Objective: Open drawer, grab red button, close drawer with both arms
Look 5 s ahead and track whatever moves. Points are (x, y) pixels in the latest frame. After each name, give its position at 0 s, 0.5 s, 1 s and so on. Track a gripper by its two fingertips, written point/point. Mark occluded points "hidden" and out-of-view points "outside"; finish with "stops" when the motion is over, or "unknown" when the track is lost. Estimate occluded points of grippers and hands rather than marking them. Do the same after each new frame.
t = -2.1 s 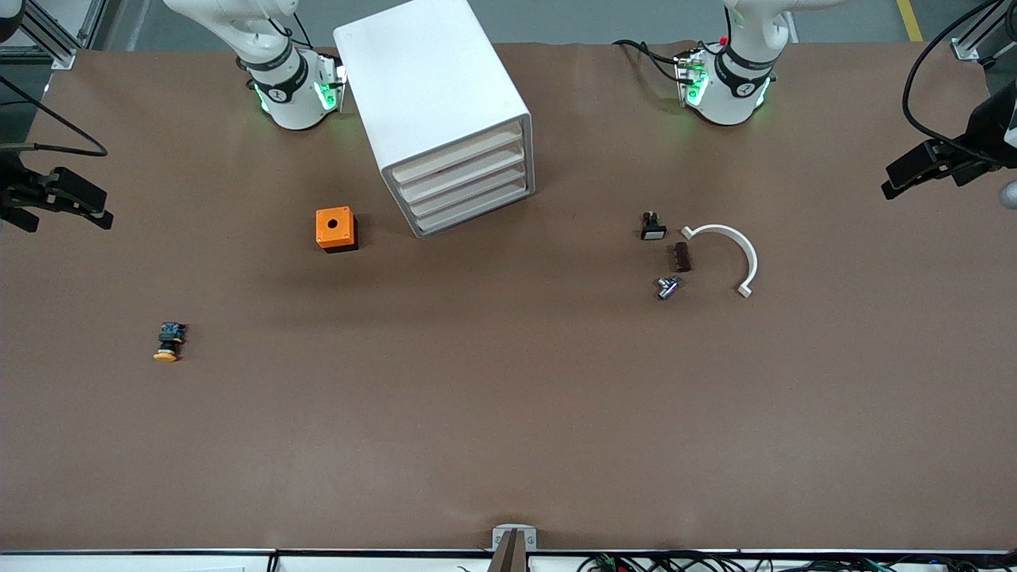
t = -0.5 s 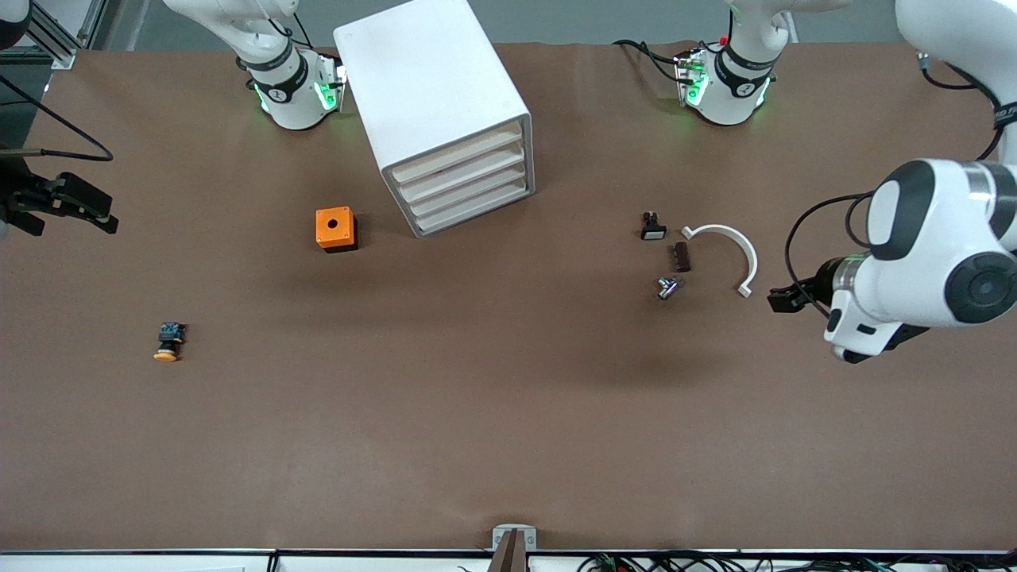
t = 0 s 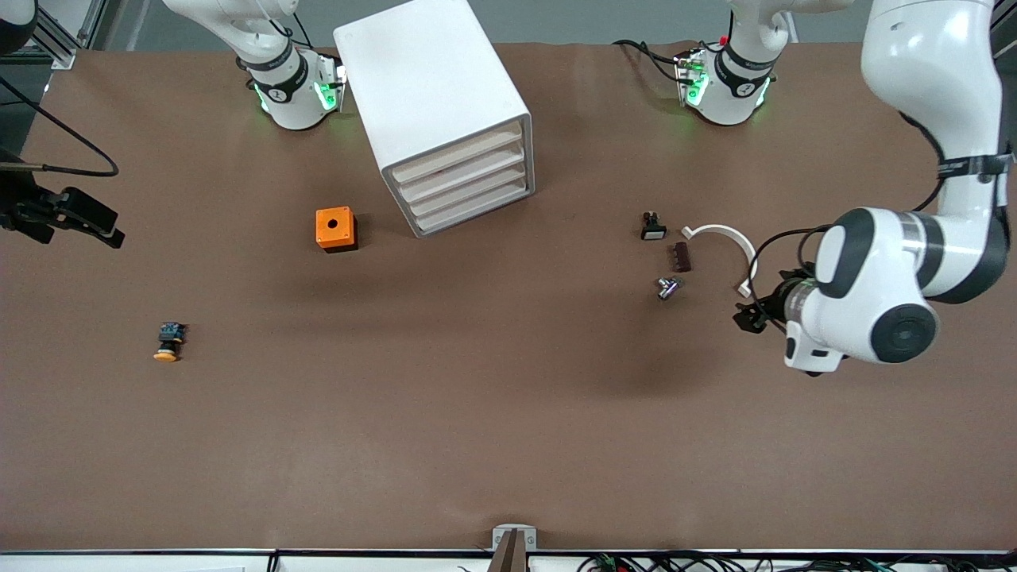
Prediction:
white drawer: (442, 124) (442, 124) (442, 124) (442, 124) (442, 124) (442, 124) (442, 124) (442, 124) (461, 165) (472, 192) (474, 195)
red push button: hidden hidden hidden hidden hidden hidden hidden hidden (472, 195) (480, 217) (481, 221)
robot's left gripper: (742, 307)/(781, 277) (691, 309)/(713, 269) (619, 288)/(624, 246) (549, 255)/(546, 217) (507, 217)/(502, 189) (490, 195)/(486, 172) (487, 188)/(481, 168) (479, 172)/(477, 167) (500, 207)/(498, 202) (520, 239)/(518, 233) (553, 292)/(543, 262)
robot's right gripper: (54, 238)/(119, 242) (70, 246)/(132, 253) (131, 251)/(179, 278) (170, 258)/(215, 288) (196, 258)/(242, 287) (246, 242)/(289, 275) (285, 232)/(324, 270) (323, 225)/(359, 264) (360, 212)/(394, 253) (409, 207)/(443, 245) (448, 205)/(483, 238)

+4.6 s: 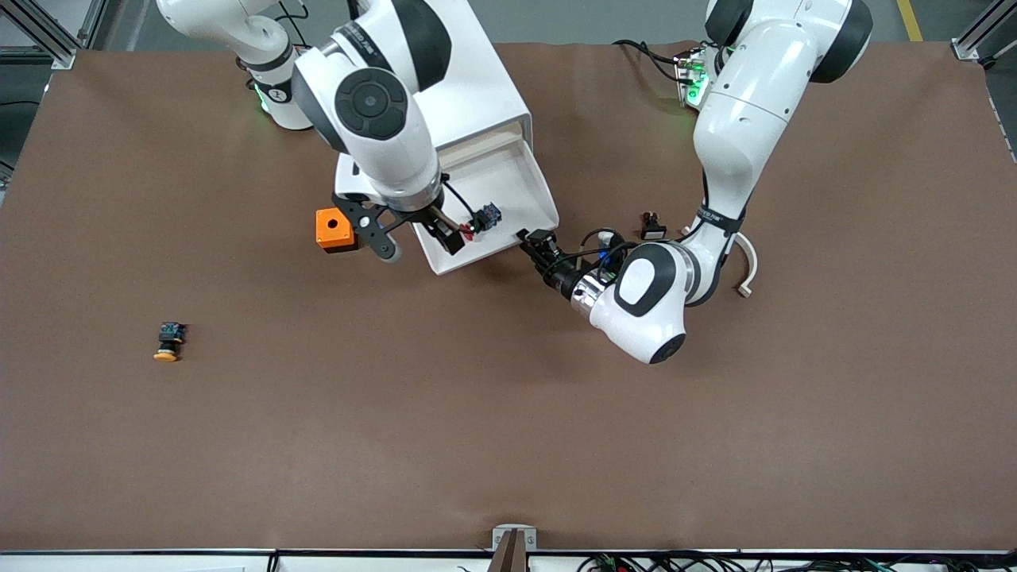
red push button: (481, 221) (481, 221) (481, 221) (481, 221) (481, 221) (482, 218) (481, 213) (405, 240) (280, 289) (194, 343) (205, 364)
robot's left gripper: (522, 243)/(519, 233) (564, 304)/(552, 271) (625, 335)/(613, 297) (650, 344)/(656, 298) (618, 348)/(642, 308) (613, 341)/(648, 309) (600, 331)/(638, 306) (603, 335)/(640, 310) (591, 339)/(628, 315) (563, 328)/(601, 305) (509, 284)/(550, 268)
robot's right gripper: (415, 206)/(449, 243) (452, 205)/(486, 239) (454, 204)/(486, 238) (463, 200)/(494, 233) (466, 204)/(496, 237) (475, 212)/(491, 229) (481, 209)/(496, 223) (421, 215)/(438, 233) (270, 274)/(293, 285) (185, 341)/(207, 344) (196, 367)/(218, 367)

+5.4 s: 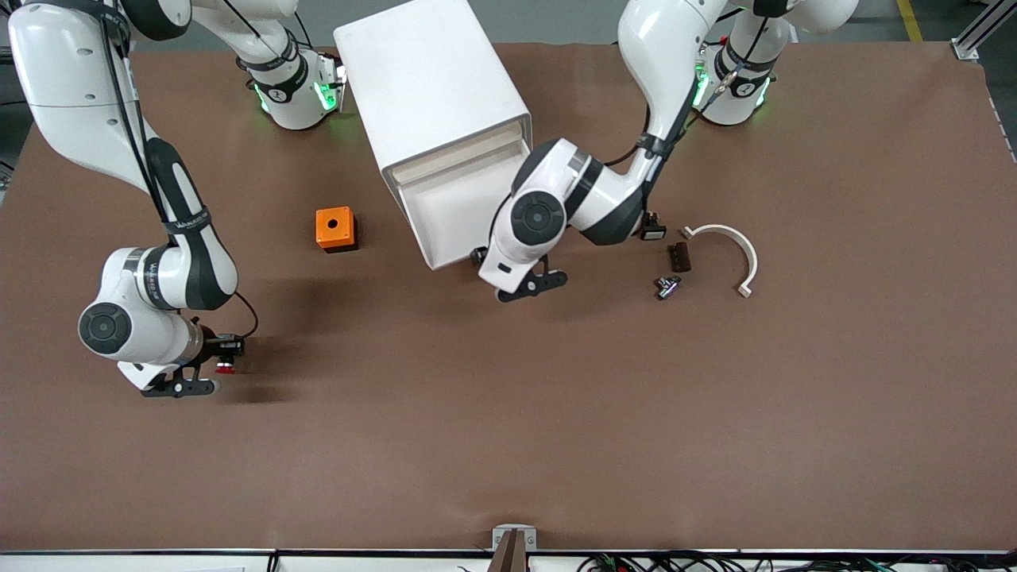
white drawer: (470, 191) (451, 145) (442, 124) stops
robot's left gripper: (484, 256)/(526, 244) (456, 210)/(497, 200) (450, 194)/(490, 183) (483, 237)/(525, 222) (606, 317)/(652, 293) (755, 321)/(809, 295) (862, 284)/(926, 265) (926, 224)/(996, 208) (912, 203)/(981, 189) (886, 202)/(955, 193) (856, 191)/(923, 186)
robot's right gripper: (217, 351)/(237, 350) (210, 342)/(230, 341) (203, 341)/(236, 340) (174, 334)/(220, 333) (141, 300)/(193, 302) (93, 277)/(152, 279) (54, 256)/(119, 259) (53, 251)/(118, 253) stops

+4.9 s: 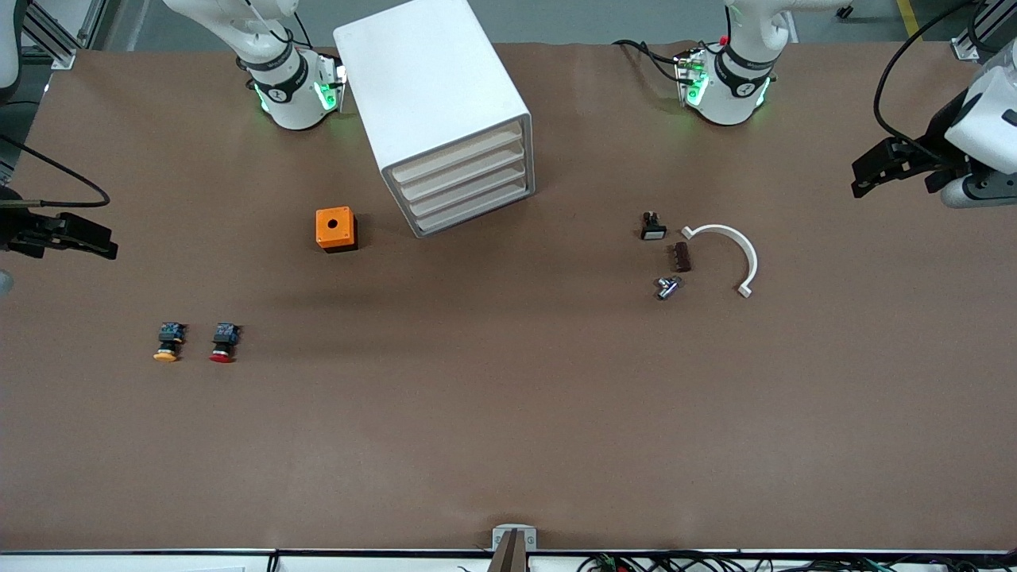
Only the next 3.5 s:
robot's left gripper: (856, 193)/(924, 188) (856, 188)/(924, 184) (861, 189)/(929, 184) (866, 189)/(934, 183) (868, 189)/(936, 183) (870, 195)/(939, 189) (867, 208)/(935, 203) (864, 214)/(932, 209)
robot's right gripper: (46, 252)/(113, 252) (46, 252)/(113, 252) (46, 252)/(113, 252) (48, 252)/(115, 252) (51, 252)/(117, 252) (50, 251)/(115, 252) (47, 224)/(113, 225) (40, 192)/(107, 193)

